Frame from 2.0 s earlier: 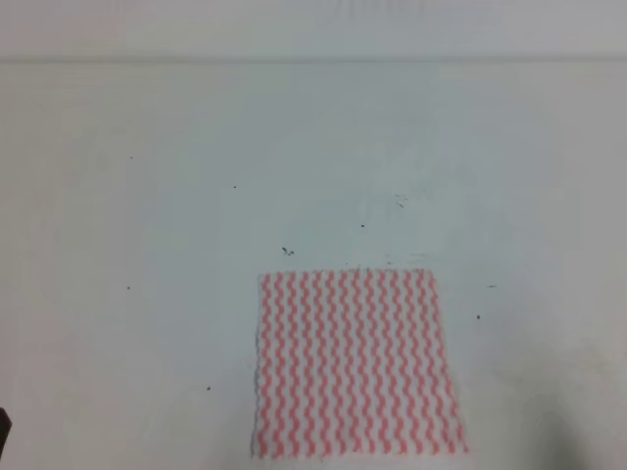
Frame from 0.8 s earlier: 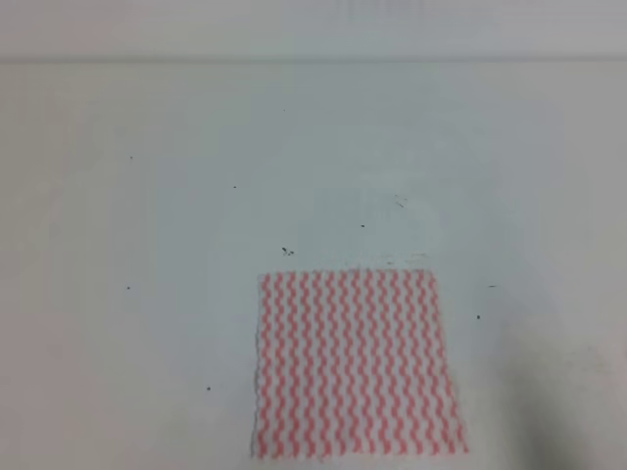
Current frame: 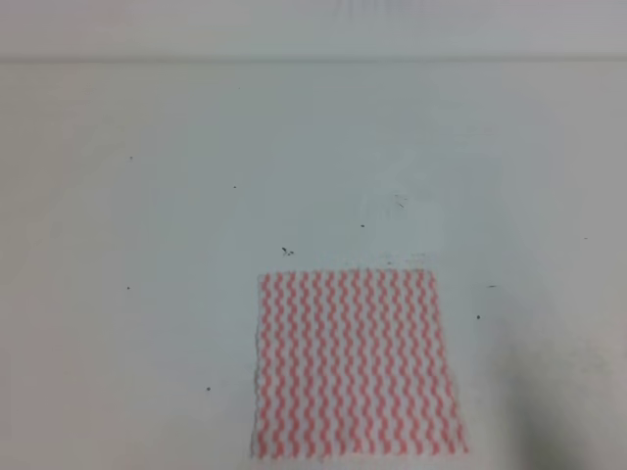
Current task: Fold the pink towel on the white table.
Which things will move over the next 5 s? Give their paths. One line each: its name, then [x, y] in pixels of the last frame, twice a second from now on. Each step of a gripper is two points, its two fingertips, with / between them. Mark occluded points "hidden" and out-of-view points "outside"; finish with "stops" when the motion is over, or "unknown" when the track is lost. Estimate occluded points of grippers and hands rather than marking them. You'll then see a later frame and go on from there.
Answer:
pink zigzag towel: [355, 362] [355, 362] [355, 362] [355, 362] [355, 362] [355, 362] [355, 362] [355, 362] [355, 362] [352, 361] [343, 354]
robot's left gripper: outside outside [62, 303]/[62, 303] [128, 301]/[128, 301] [207, 316]/[207, 316] [243, 327]/[243, 327] [242, 328]/[242, 328] [243, 328]/[243, 329] [243, 329]/[243, 329] [240, 333]/[241, 333] [238, 341]/[238, 341]
robot's right gripper: outside outside outside [580, 382]/[580, 382] [492, 370]/[492, 370] [440, 404]/[458, 407] [423, 431]/[477, 447] [427, 438]/[482, 454] [434, 455]/[477, 467] [448, 448]/[450, 449] [418, 373]/[418, 373]

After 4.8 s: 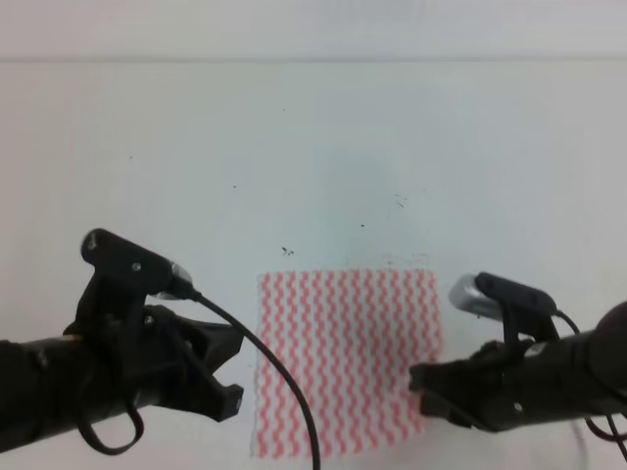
pink zigzag towel: [347, 359] [338, 347] [337, 333] [340, 326] [338, 326] [338, 326] [340, 323] [342, 320] [345, 319] [348, 319] [351, 312]
robot's left gripper: [238, 337]/[238, 337] [242, 349]/[242, 349] [246, 357]/[262, 376] [248, 345]/[275, 408] [251, 367]/[272, 431] [247, 380]/[263, 429] [262, 389]/[264, 392] [255, 331]/[255, 331] [249, 327]/[249, 327] [253, 317]/[253, 317] [262, 300]/[262, 300]
robot's right gripper: [429, 405]/[429, 405] [409, 354]/[409, 354] [413, 326]/[414, 327] [417, 319]/[417, 319] [417, 317]/[417, 318] [416, 321]/[417, 321] [416, 322]/[417, 322] [418, 315]/[419, 316] [422, 313]/[423, 313] [429, 317]/[430, 317] [432, 303]/[432, 303]

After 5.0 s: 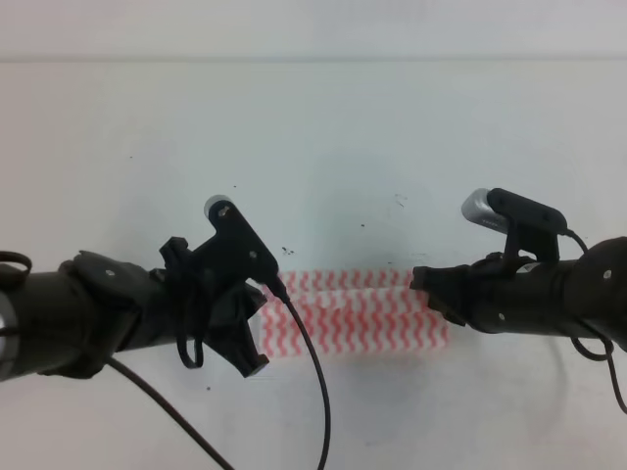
robot's left gripper: [262, 300]/[262, 300] [262, 306]/[262, 306] [267, 287]/[267, 287] [267, 287]/[267, 287] [265, 286]/[265, 286] [245, 260]/[267, 288] [257, 237]/[279, 259] [303, 306]/[303, 307] [300, 325]/[301, 325] stops
robot's right gripper: [432, 303]/[432, 303] [427, 305]/[428, 305] [433, 288]/[433, 288] [426, 283]/[426, 283] [422, 290]/[423, 290] [422, 291]/[422, 291] [423, 290]/[423, 290] [424, 288]/[424, 288] [420, 275]/[434, 281] [418, 242]/[450, 254] [397, 250]/[402, 252]

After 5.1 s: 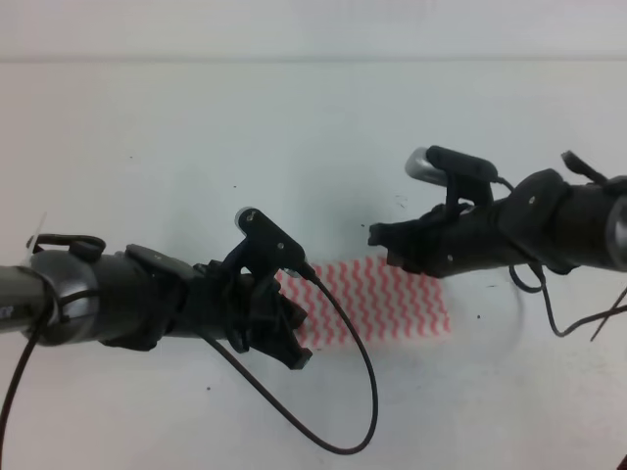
robot's left gripper: [300, 328]/[300, 328] [302, 317]/[302, 317] [304, 297]/[304, 297] [302, 315]/[302, 315] [306, 300]/[306, 301] [296, 317]/[296, 317] [292, 338]/[292, 339] [292, 333]/[292, 333] [291, 299]/[291, 299] [278, 288]/[278, 288] [297, 295]/[297, 295]
robot's right gripper: [400, 256]/[401, 256] [427, 255]/[427, 255] [411, 280]/[412, 280] [413, 318]/[413, 318] [416, 302]/[416, 302] [422, 311]/[422, 311] [423, 326]/[423, 326] [432, 334]/[432, 334] [426, 307]/[426, 307] [448, 270]/[448, 270] [452, 267]/[453, 267]

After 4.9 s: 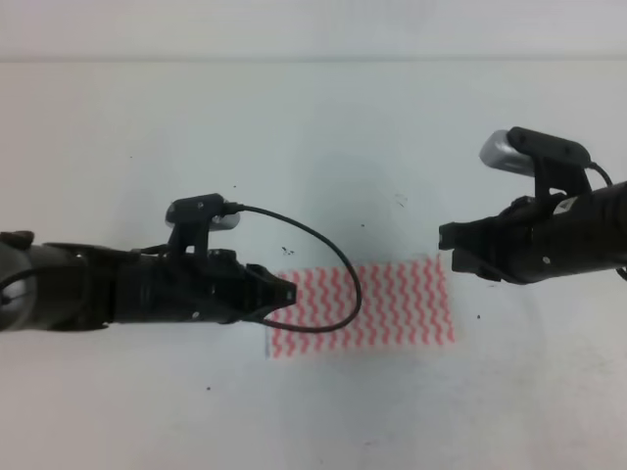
pink zigzag towel: [359, 307] [359, 307] [360, 307] [360, 307] [360, 307] [360, 308] [360, 310] [360, 311] [342, 309] [338, 312] [334, 315]
robot's left gripper: [296, 294]/[296, 294] [292, 303]/[292, 303] [289, 310]/[290, 310] [289, 312]/[289, 312] [290, 312]/[290, 312] [291, 312]/[291, 312] [291, 312]/[292, 312] [291, 316]/[291, 316] [291, 316]/[291, 316] [295, 306]/[295, 306] [289, 311]/[289, 311]
robot's right gripper: [455, 267]/[456, 267] [430, 272]/[458, 279] [419, 287]/[464, 301] [419, 298]/[463, 312] [418, 306]/[462, 320] [418, 315]/[456, 328] [430, 330]/[445, 336] [422, 303]/[423, 304] [383, 278]/[383, 278] [366, 281]/[367, 281] [365, 282]/[366, 282]

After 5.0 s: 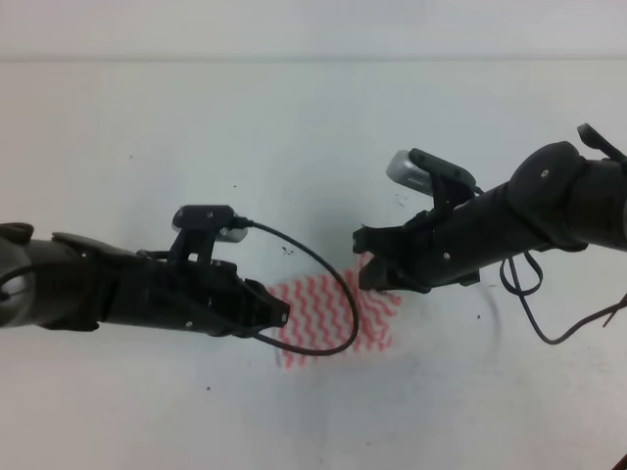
pink zigzag towel: [334, 315] [330, 314] [326, 315] [323, 317] [322, 318] [321, 319] [320, 320] [318, 325] [315, 331] [316, 331] [321, 332]
robot's left gripper: [289, 311]/[289, 311] [289, 324]/[289, 324] [290, 324]/[291, 324] [291, 324]/[291, 324] [291, 325]/[291, 325] [291, 325]/[291, 325] [286, 300]/[287, 300] [266, 270]/[266, 270] [265, 268]/[265, 268] [273, 274]/[273, 274] [297, 311]/[298, 311]
robot's right gripper: [365, 282]/[366, 282] [362, 280]/[362, 280] [342, 269]/[342, 269] [319, 287]/[319, 287] [317, 294]/[317, 294] [309, 299]/[309, 300] [309, 302]/[309, 302] [298, 309]/[317, 315] [277, 314]/[308, 325] [312, 324]/[318, 325] [350, 333]/[350, 333]

